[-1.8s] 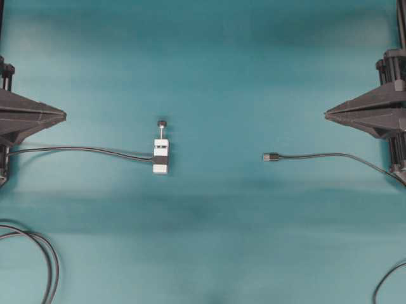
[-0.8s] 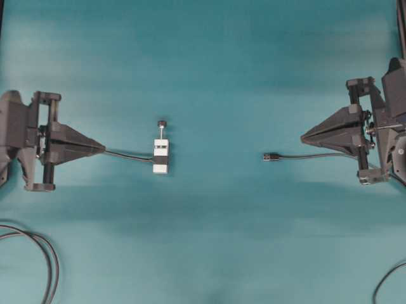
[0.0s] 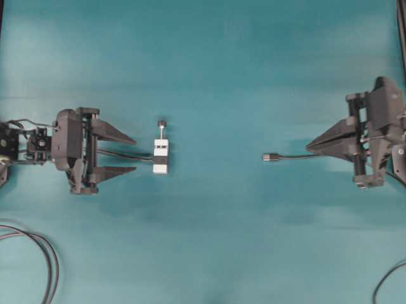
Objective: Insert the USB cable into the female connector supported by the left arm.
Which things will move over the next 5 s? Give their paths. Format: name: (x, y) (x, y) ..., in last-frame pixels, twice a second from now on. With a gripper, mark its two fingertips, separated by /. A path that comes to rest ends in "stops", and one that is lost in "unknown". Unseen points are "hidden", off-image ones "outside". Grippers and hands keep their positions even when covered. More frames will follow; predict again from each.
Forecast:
black USB cable plug: (271, 157) (271, 157) (271, 157) (271, 157) (272, 155) (272, 156) (272, 157) (270, 158) (264, 160) (245, 163) (228, 158)
robot's left gripper: (138, 138)/(136, 171) (142, 138)/(142, 171) (142, 138)/(142, 170) (145, 138)/(144, 171) (145, 138)/(144, 171) (144, 139)/(144, 172) (148, 139)/(147, 172) (148, 141)/(148, 173) (151, 141)/(150, 174) stops
robot's right gripper: (311, 147)/(311, 144) (284, 164)/(285, 137) (277, 165)/(279, 141) (278, 164)/(279, 143) (278, 164)/(279, 146) (279, 168)/(280, 150) (284, 169)/(285, 152) (284, 166)/(284, 156) (279, 168)/(279, 158) (252, 166)/(252, 156) (234, 161)/(234, 150)

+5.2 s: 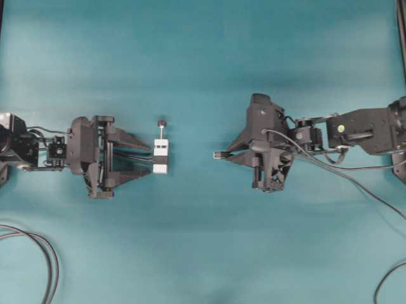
black USB cable plug: (222, 155) (210, 157) (199, 159) (188, 161) (183, 159) (180, 159) (177, 159) (177, 159) (176, 160) stops
robot's left gripper: (154, 144)/(153, 176) (157, 145)/(157, 174) (157, 143)/(156, 172) (157, 142)/(156, 170) (155, 141)/(154, 168) (155, 143)/(155, 166) (157, 143)/(157, 166) stops
robot's right gripper: (228, 159)/(229, 148) (215, 161)/(216, 150) (198, 163)/(199, 152) (190, 164)/(190, 153) (187, 162)/(188, 152) (182, 162)/(183, 151) (181, 162)/(181, 151) (181, 162)/(182, 151) (179, 162)/(180, 151) (179, 164)/(179, 153) (177, 164)/(177, 153)

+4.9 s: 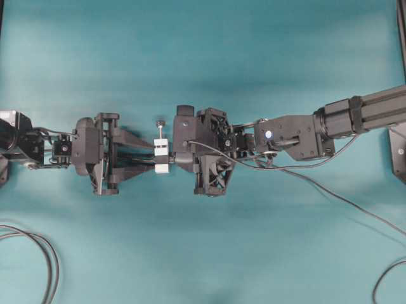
black USB cable plug: (173, 160) (173, 160) (175, 161) (176, 161) (177, 161) (178, 161) (184, 159) (189, 158) stops
white clamp with female connector: (161, 153) (162, 153) (164, 154) (164, 154) (166, 154) (167, 154) (173, 152) (177, 151) stops
robot's left gripper: (159, 144)/(158, 166) (160, 145)/(159, 168) (162, 146)/(162, 168) (164, 145)/(164, 168) (166, 146)/(166, 168) (167, 146)/(167, 168) (167, 141)/(166, 171) (165, 139)/(164, 170) (144, 140)/(143, 171) (118, 132)/(116, 166) (61, 118)/(56, 157)
robot's right gripper: (177, 164)/(177, 153) (173, 164)/(173, 153) (174, 164)/(174, 153) (173, 164)/(173, 153) (173, 164)/(173, 153) (174, 164)/(174, 153) (182, 161)/(183, 150) (186, 170)/(188, 137) (216, 173)/(217, 137) (258, 165)/(257, 126) (323, 155)/(319, 112)

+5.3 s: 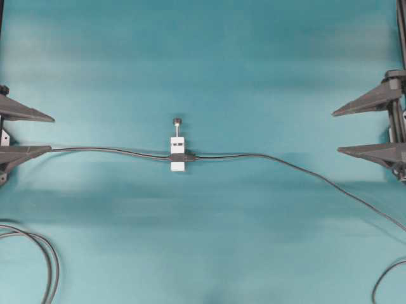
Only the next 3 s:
robot's left gripper: (47, 114)/(42, 156) (48, 116)/(43, 157) (58, 128)/(53, 165) (61, 134)/(57, 168) stops
robot's right gripper: (345, 153)/(339, 108) (344, 158)/(340, 116) (344, 160)/(340, 121) stops

